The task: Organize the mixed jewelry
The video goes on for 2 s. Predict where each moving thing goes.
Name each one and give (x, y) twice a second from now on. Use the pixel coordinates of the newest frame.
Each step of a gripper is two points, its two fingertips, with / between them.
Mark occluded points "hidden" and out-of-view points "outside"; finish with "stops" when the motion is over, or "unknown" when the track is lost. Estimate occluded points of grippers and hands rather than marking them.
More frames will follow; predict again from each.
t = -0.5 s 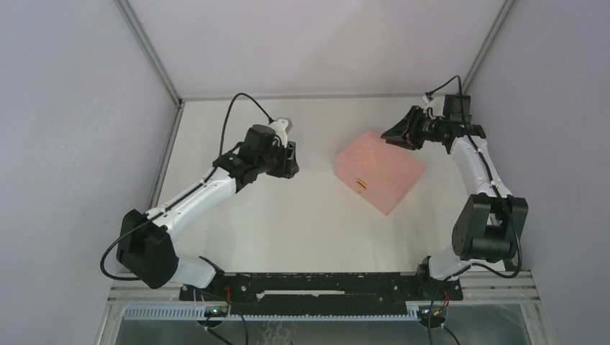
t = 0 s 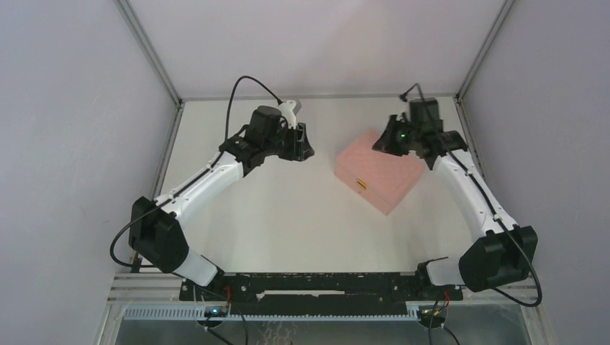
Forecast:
robot's left gripper: (302, 150)/(313, 152) (290, 164)/(301, 165) (285, 159)/(297, 160) (284, 156)/(297, 157) (262, 121)/(279, 121)
robot's right gripper: (375, 147)/(375, 147) (365, 165)/(365, 165) (370, 175)/(370, 175) (377, 160)/(378, 160) (391, 141)/(418, 149)

